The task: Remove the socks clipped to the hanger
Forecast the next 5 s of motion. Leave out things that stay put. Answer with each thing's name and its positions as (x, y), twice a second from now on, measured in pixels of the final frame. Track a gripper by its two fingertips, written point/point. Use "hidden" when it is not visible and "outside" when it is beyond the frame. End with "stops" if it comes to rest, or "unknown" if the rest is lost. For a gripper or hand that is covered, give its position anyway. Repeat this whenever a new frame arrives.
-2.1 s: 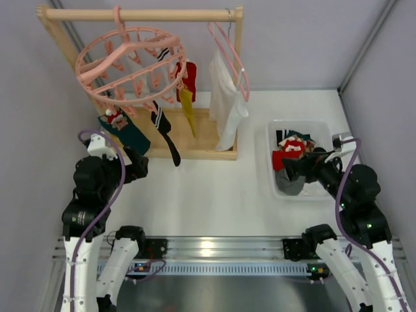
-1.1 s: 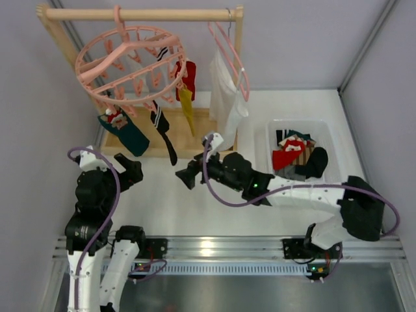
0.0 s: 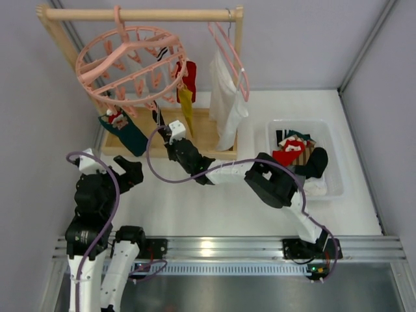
black sock with white stripes: (162, 127) (174, 129) (177, 136) (173, 138) (172, 138) (172, 140) (173, 142) (174, 142) (178, 148) (192, 165) (219, 181)
green Christmas sock: (124, 132) (128, 129) (139, 141) (132, 129) (133, 140) (128, 134) (143, 139) (134, 135) (141, 137) (136, 135) (141, 137)
yellow sock: (187, 108) (185, 101) (192, 103) (184, 95) (190, 109) (185, 103) (187, 105) (187, 100) stops
red sock: (187, 81) (181, 74) (179, 84) (178, 76) (185, 83) (182, 77) (177, 79) (182, 73) (179, 75) stops
white sock with black stripes: (163, 70) (159, 70) (152, 79) (152, 70) (164, 75) (158, 70) (152, 71) (157, 66) (154, 67) stops
robot's left gripper: (118, 173)/(139, 163) (127, 150)/(147, 144) (133, 125)/(152, 117) (131, 133)/(154, 127) (136, 124)/(161, 118) (146, 118)/(169, 111) (156, 110)/(172, 105) (161, 106)/(168, 104) stops
robot's right gripper: (166, 142)/(167, 142) (180, 152)/(181, 152) (181, 164)/(181, 164) (181, 169)/(181, 169) (182, 169)/(182, 169) (182, 171)/(182, 171) (180, 173)/(180, 173) (179, 175)/(180, 175) (187, 178)/(187, 178) (199, 180)/(199, 180) (211, 177)/(212, 177)

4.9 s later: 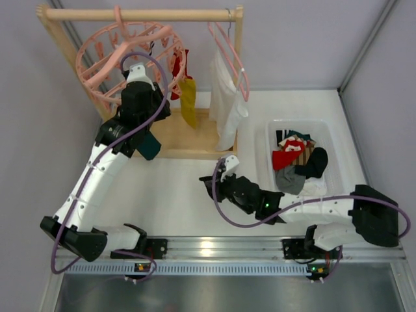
black sock with white stripes: (209, 183) (248, 175) (293, 155) (312, 164) stops
green Christmas sock: (141, 137) (142, 137) (138, 138) (138, 131) (131, 137) (133, 135) (129, 135) (131, 133) (152, 135) (175, 144) (177, 150)
yellow sock: (188, 101) (190, 102) (186, 107) (192, 99) (187, 108) (190, 103) (187, 107) (189, 104) (193, 94) (181, 87) (190, 88)
red sock: (179, 74) (179, 79) (177, 83) (179, 77) (182, 77) (180, 79) (180, 81) (183, 78) (181, 72) (152, 73) (161, 74)
white sock with black stripes: (155, 67) (154, 73) (155, 79) (155, 73) (152, 75) (155, 74) (154, 75) (156, 72) (149, 72) (120, 76) (128, 75)
robot's left gripper: (161, 104)/(167, 102) (162, 108)/(185, 104) (147, 144)/(170, 145) (113, 172)/(138, 167) (93, 182)/(116, 168) (93, 184)/(115, 168) (94, 184)/(115, 168) (96, 183)/(117, 169) (111, 173)/(135, 163) (150, 126)/(173, 122) (156, 118)/(175, 112)
robot's right gripper: (206, 181)/(206, 181) (244, 171)/(244, 171) (297, 143)/(297, 143) (288, 137)/(314, 138) (237, 168)/(253, 158) (170, 171)/(189, 157) (136, 156)/(155, 142) (134, 146)/(142, 139) (162, 159)/(162, 159) (176, 171)/(176, 170) (174, 174)/(175, 174)

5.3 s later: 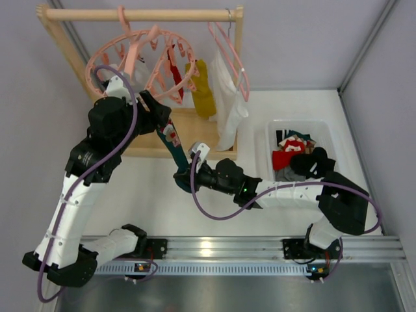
green Christmas sock: (176, 152) (176, 155) (182, 169) (215, 183) (269, 154) (285, 142) (291, 140) (294, 140) stops
yellow sock: (201, 89) (187, 89) (192, 87) (193, 85) (186, 85) (189, 83) (185, 89) (188, 90) (191, 91) (196, 93) (197, 93)
red sock: (176, 73) (167, 71) (169, 69) (171, 69) (160, 73) (163, 71) (165, 73) (168, 75) (170, 76) (175, 75) (177, 76)
white sock with black stripes: (140, 73) (129, 73) (133, 72) (136, 74) (129, 84) (137, 84) (133, 83) (135, 81) (140, 80) (146, 82) (150, 84)
robot's left gripper: (153, 113)/(169, 108) (157, 110)/(172, 106) (164, 105)/(167, 104) (164, 111)/(178, 108) (153, 145)/(175, 145) (127, 163)/(152, 160) (136, 169)/(159, 162) (155, 173)/(175, 165) (171, 155)/(190, 150) (185, 125)/(204, 122) (195, 118)/(213, 118)
robot's right gripper: (173, 176)/(174, 175) (172, 178)/(172, 178) (171, 183)/(171, 183) (197, 182)/(197, 182) (272, 149)/(272, 149) (276, 130)/(299, 132) (265, 154)/(282, 149) (259, 170)/(271, 160) (259, 174)/(271, 163) stops

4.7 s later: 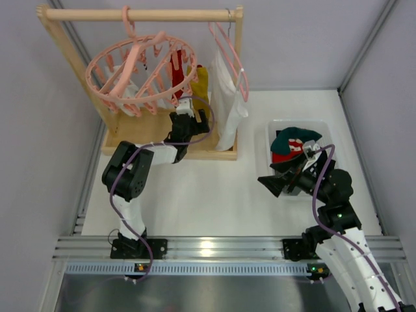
yellow sock: (199, 93) (196, 93) (193, 95) (189, 105) (184, 116) (178, 130) (170, 140) (167, 144) (165, 145) (165, 146) (164, 150)
red sock: (177, 75) (177, 77) (178, 77) (178, 78) (177, 79) (191, 92) (189, 98) hidden hidden hidden hidden
round pink clip hanger: (141, 71) (139, 71) (138, 72) (138, 72) (138, 72) (133, 71) (133, 68) stops
white sock with black stripes: (150, 83) (150, 84) (148, 82) (151, 85) (154, 85) (170, 82) (182, 86) (189, 85) (187, 83) (190, 84) (192, 85)
robot's left gripper: (188, 121)/(207, 120) (194, 116)/(212, 115) (201, 117)/(201, 117) (198, 134)/(198, 134) (186, 148)/(186, 148) (177, 163)/(177, 163) (177, 172)/(177, 172) (177, 174)/(177, 174) stops
robot's right gripper: (259, 176)/(270, 164) (259, 176)/(270, 164) (258, 176)/(269, 165) (258, 176)/(269, 165) (253, 177)/(263, 164) (228, 167)/(237, 149) (168, 134)/(188, 119) (149, 121)/(166, 110) (147, 111)/(160, 102) (144, 111)/(155, 103) (146, 110)/(151, 106)

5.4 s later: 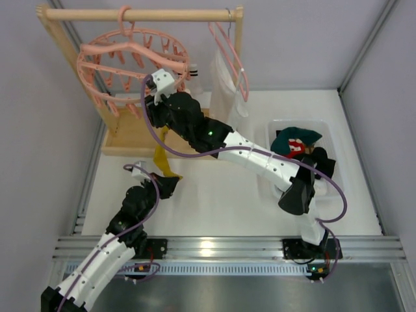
yellow sock: (163, 154) (179, 177) (185, 185) (223, 179) (283, 169) (297, 167) stops
red sock: hidden (194, 104) (190, 101) (197, 94) (188, 87) stops
white sock with black stripes: (194, 86) (188, 86) (178, 90) (180, 87) (171, 83) stops
robot's left gripper: (178, 177)/(178, 177) (184, 179)/(184, 179) (189, 183)/(189, 183) (218, 174)/(218, 174) (298, 157)/(298, 157) (302, 154)/(320, 168) (249, 153)/(271, 165) (195, 155)/(219, 159) (180, 151)/(204, 151) (158, 115)/(186, 113) (143, 102)/(172, 96)
robot's right gripper: (144, 109)/(149, 105) (142, 123)/(162, 110) (196, 144)/(218, 125) (262, 159)/(288, 152) (322, 157)/(348, 167) (348, 157)/(372, 170) (313, 159)/(341, 165) (282, 162)/(308, 160) (243, 174)/(266, 164) (232, 176)/(253, 165) (230, 177)/(251, 165)

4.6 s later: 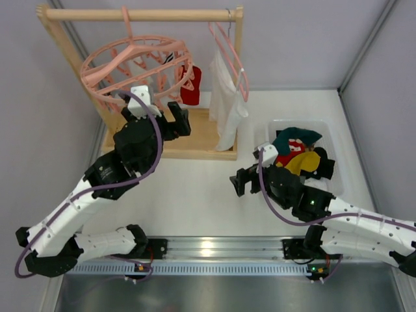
red sock: (190, 85) (188, 86) (185, 88) (185, 91) (182, 97) (182, 97) (185, 98) (187, 98) (190, 106) (194, 119) (198, 132)
round pink clip hanger: (136, 71) (132, 68) (127, 66) (125, 70) (125, 69) (124, 69) (125, 69) (125, 69) (130, 70) (137, 70) (145, 70)
white sock with black stripes: (169, 82) (171, 84) (173, 86) (170, 89) (172, 92) (172, 92) (172, 91) (173, 90) (181, 93) (193, 96) (205, 99)
robot's left gripper: (156, 113)/(186, 110) (141, 102)/(170, 96) (123, 103)/(152, 94) (112, 108)/(141, 97) (102, 115)/(130, 103) (91, 119)/(119, 104) (88, 119)/(116, 104) (87, 120)/(115, 104) (108, 123)/(136, 115) (136, 140)/(161, 141) (148, 138)/(170, 138)
robot's right gripper: (231, 176)/(253, 165) (230, 177)/(251, 166) (228, 179)/(248, 167) (209, 171)/(228, 157) (193, 159)/(212, 143) (188, 127)/(208, 115) (180, 114)/(200, 104) (178, 103)/(187, 98) (194, 106)/(194, 106) (214, 115)/(214, 115) (207, 132)/(207, 131)

